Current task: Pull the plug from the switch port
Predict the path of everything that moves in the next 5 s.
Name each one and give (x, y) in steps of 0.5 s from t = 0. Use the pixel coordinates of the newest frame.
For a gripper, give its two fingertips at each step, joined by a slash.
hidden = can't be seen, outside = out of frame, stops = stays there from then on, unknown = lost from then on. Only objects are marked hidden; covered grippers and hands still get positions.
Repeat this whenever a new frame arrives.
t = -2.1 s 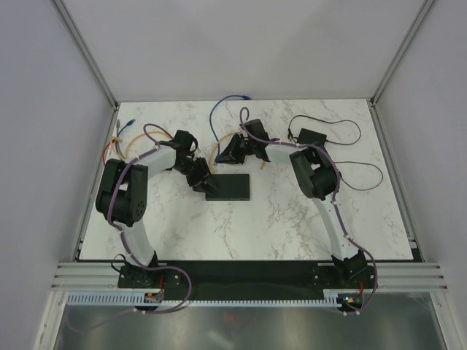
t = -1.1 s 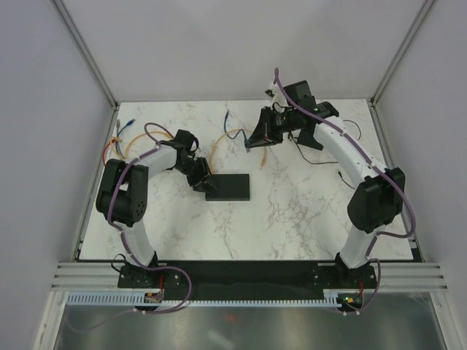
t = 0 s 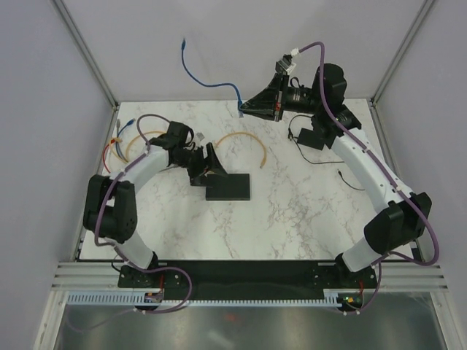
blue ethernet cable: (211, 80) (227, 117) (221, 118) (198, 126) (171, 132) (145, 138) (142, 148) (149, 156) stops
robot's left gripper: (213, 184)/(227, 175) (225, 160)/(228, 145) (226, 126)/(216, 101) (231, 121)/(223, 99) (218, 120)/(218, 120) (166, 158)/(166, 158) (142, 165)/(143, 165) (134, 161)/(143, 156) (202, 185)/(208, 181) (207, 194)/(213, 189) (210, 196)/(216, 191)
robot's right gripper: (241, 109)/(242, 109) (246, 121)/(246, 121) (244, 130)/(244, 130) (241, 142)/(242, 142) (242, 155)/(243, 157) (245, 164)/(248, 166) (246, 164)/(248, 166) (235, 158)/(239, 160) (218, 155)/(222, 156) (212, 172)/(217, 173) (209, 173)/(213, 175)

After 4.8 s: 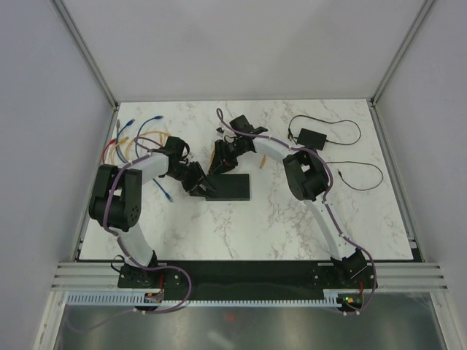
yellow ethernet cable: (238, 147) (237, 147) (231, 147) (232, 146) (238, 156) (238, 157) (237, 157) (235, 157) (231, 153) (234, 147) (244, 137)
black network switch: (228, 187) (228, 187) (226, 185) (226, 186) (225, 197) stops
robot's left gripper: (209, 196)/(215, 191) (210, 196)/(216, 191) (210, 197)/(215, 192) (209, 184)/(214, 180) (208, 187)/(212, 183) (207, 199)/(210, 197) (208, 200)/(210, 197) (208, 200)/(211, 197) (209, 200)/(211, 198) (209, 200)/(211, 198) (205, 191)/(216, 183)
robot's right gripper: (209, 173)/(214, 175) (211, 174)/(211, 174) (209, 173)/(209, 173) (224, 172)/(224, 172) (220, 175)/(220, 175) (213, 171)/(216, 174) (209, 181)/(211, 183) (208, 183)/(210, 184) (207, 181)/(207, 181) (210, 170)/(210, 170) (221, 164)/(222, 164)

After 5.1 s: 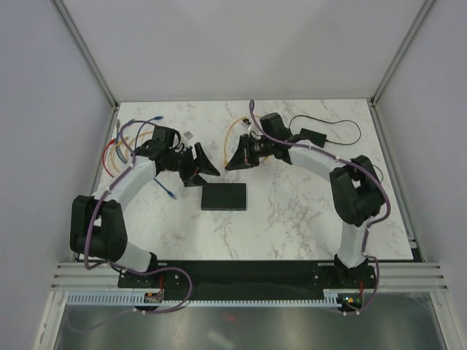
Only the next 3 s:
yellow ethernet cable: (247, 135) (245, 153) (236, 162) (186, 134) (160, 152) stops
robot's left gripper: (208, 183)/(219, 174) (230, 177)/(238, 168) (240, 167)/(240, 167) (164, 129)/(164, 129) (148, 166)/(153, 158) (139, 161)/(154, 144) (207, 191)/(227, 185)
robot's right gripper: (228, 169)/(228, 170) (243, 208)/(243, 208) (242, 209)/(245, 209) (250, 202)/(257, 201) (254, 201)/(262, 201) (250, 198)/(270, 198) (259, 206)/(280, 208)

